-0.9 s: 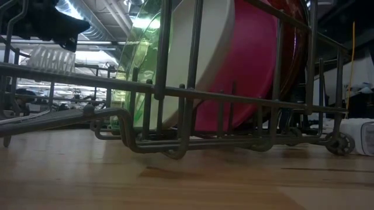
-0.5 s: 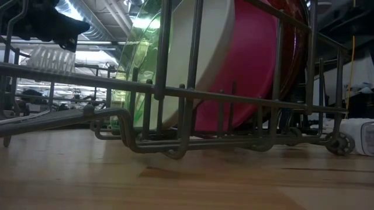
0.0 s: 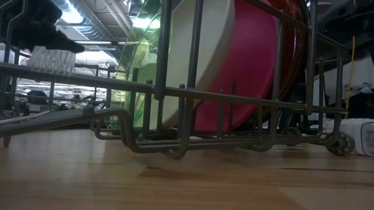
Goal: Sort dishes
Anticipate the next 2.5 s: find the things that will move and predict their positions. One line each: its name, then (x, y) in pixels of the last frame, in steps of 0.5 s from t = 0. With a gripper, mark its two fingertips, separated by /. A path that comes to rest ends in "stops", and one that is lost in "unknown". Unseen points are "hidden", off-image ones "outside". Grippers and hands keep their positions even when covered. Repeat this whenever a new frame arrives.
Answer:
robot's left gripper: (84, 49)/(84, 49) (78, 63)/(78, 63) stops
robot's right gripper: (343, 16)/(326, 20) outside (350, 1)/(329, 7) (311, 32)/(303, 32) (309, 38)/(301, 37) (309, 38)/(301, 38)

